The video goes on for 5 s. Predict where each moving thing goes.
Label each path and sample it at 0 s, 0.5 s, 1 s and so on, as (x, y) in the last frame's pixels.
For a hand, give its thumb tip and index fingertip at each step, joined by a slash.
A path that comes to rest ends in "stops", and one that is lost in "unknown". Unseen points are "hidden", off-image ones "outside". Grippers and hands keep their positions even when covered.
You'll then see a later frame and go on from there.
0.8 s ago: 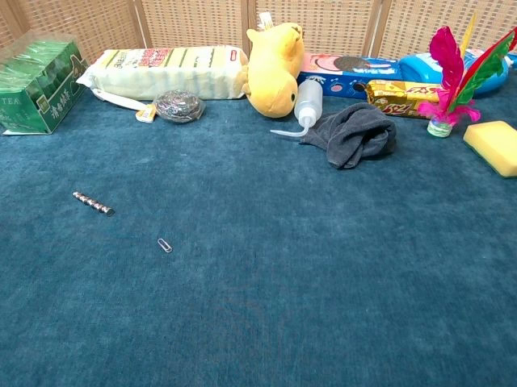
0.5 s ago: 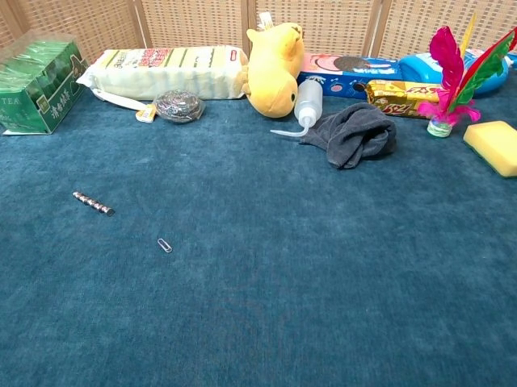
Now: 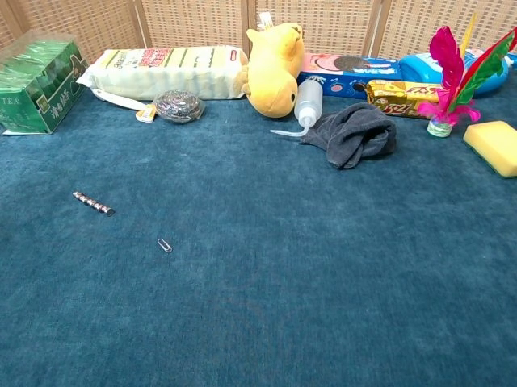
silver beaded metal rod: (94, 203) (94, 203) (94, 203) (94, 203) (94, 203) (94, 203) (94, 203) (94, 203) (93, 203) (92, 198) (95, 183)
five-fingered robot hand: outside (27, 187)/(49, 161) (40, 196)/(60, 175) (60, 200)/(77, 181) (71, 200)/(86, 184) (74, 201)/(88, 186) (77, 202)/(89, 188) (77, 202)/(87, 190) (76, 200)/(84, 192) (75, 193)/(83, 186) (76, 174)/(85, 167)

